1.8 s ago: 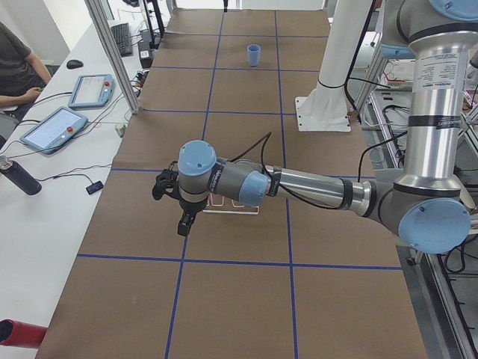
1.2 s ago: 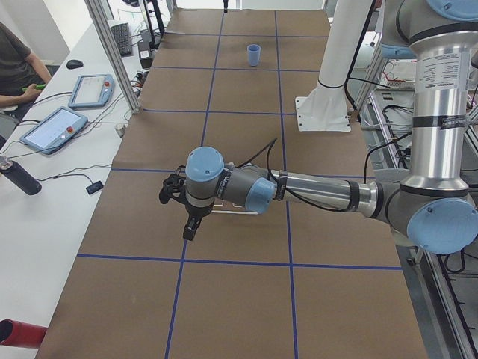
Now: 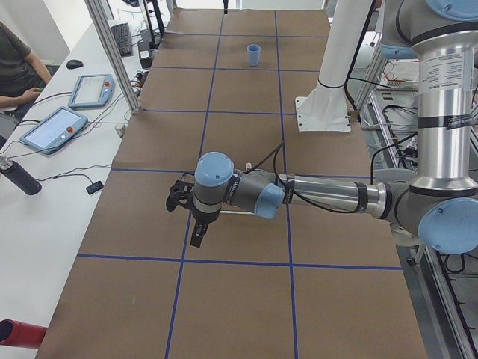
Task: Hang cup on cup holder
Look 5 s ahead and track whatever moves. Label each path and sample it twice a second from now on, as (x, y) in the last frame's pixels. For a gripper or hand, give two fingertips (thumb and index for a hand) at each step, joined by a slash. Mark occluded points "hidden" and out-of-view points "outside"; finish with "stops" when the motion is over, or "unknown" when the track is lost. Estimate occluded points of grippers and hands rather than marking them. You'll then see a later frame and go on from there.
robot's left gripper: (197, 242)/(206, 218) (196, 238)/(204, 214) (198, 237)/(206, 214) (199, 237)/(207, 214) (199, 236)/(207, 212) (199, 232)/(208, 208) (199, 230)/(207, 206) (199, 228)/(207, 204) (199, 228)/(207, 204) (199, 227)/(207, 204) (198, 220)/(205, 197)
robot's right gripper: (224, 14)/(224, 7) (224, 15)/(224, 8) (226, 18)/(224, 11) (230, 26)/(228, 20) (240, 38)/(237, 32) (248, 44)/(243, 39) (251, 46)/(246, 40) (252, 49)/(247, 43) (251, 48)/(249, 46) (250, 45)/(250, 44) (245, 42)/(245, 41)

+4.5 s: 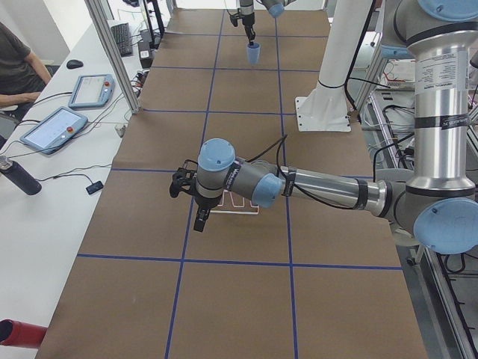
light blue cup: (253, 53) (245, 51) (238, 49) (230, 47) (236, 44) (242, 42) (246, 41) (250, 41) (253, 41) (255, 42) (257, 43)
human hand: (39, 93)/(38, 96) (38, 89)/(39, 93) (36, 85)/(39, 89) (35, 82)/(40, 86) stops
robot's left gripper: (199, 227)/(207, 204) (198, 220)/(205, 197) (193, 182)/(199, 159) (193, 132)/(195, 110) (212, 103)/(213, 81) (231, 82)/(229, 60) (238, 71)/(234, 50) (240, 65)/(234, 45) (248, 63)/(242, 43) (251, 61)/(244, 41) (251, 60)/(245, 42)
robot's right gripper: (250, 45)/(250, 45) (245, 41)/(245, 41) (233, 44)/(233, 44) (230, 41)/(231, 41) (235, 38)/(235, 39) (245, 42)/(245, 42) (247, 44)/(247, 45) (254, 46)/(254, 47) (253, 45)/(253, 46) (257, 48)/(257, 49) (259, 48)/(259, 49)

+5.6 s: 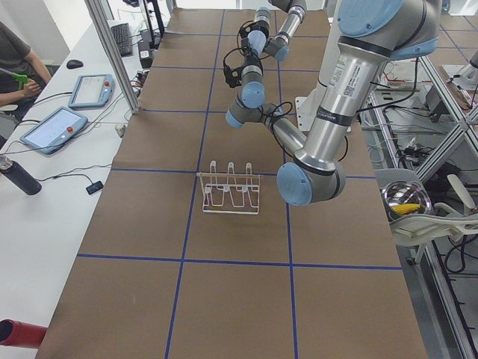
light blue cup: (256, 42) (256, 42) (254, 42) (233, 53) (213, 65) (194, 82) (178, 110) (184, 127) (207, 139) (210, 145) (210, 150)
robot's left gripper: (253, 58)/(247, 40) (252, 57)/(248, 41) (252, 57)/(248, 42) (243, 64)/(239, 50) (216, 77)/(215, 61) (191, 91)/(190, 73) (175, 115)/(175, 98) (182, 129)/(182, 112) (204, 141)/(201, 127) (210, 147)/(206, 135) (208, 153)/(205, 141)
robot's right gripper: (257, 47)/(257, 48) (257, 47)/(257, 48) (252, 37)/(256, 51) (239, 25)/(243, 44) (226, 24)/(228, 39) (223, 31)/(224, 43) (219, 35)/(217, 40) (215, 25)/(212, 26) (216, 24)/(213, 22) stops

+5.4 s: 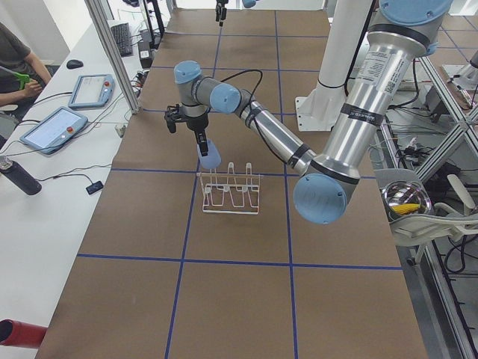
light blue cup: (209, 154) (208, 160) (211, 165) (214, 170) stops
robot's left gripper: (205, 155)/(202, 144) (203, 161)/(200, 150) (205, 165)/(203, 153) (208, 171)/(206, 159) (209, 164)/(207, 148) (207, 156)/(208, 138) (183, 188)/(194, 170) (181, 215)/(193, 194) (189, 212)/(200, 190) (190, 207)/(201, 185) (197, 205)/(208, 183)
robot's right gripper: (219, 26)/(216, 21) (219, 26)/(216, 22) (219, 27)/(216, 22) (219, 27)/(216, 23) (219, 25)/(216, 20) (218, 20)/(215, 15) (219, 10)/(216, 4) (221, 6)/outside stops

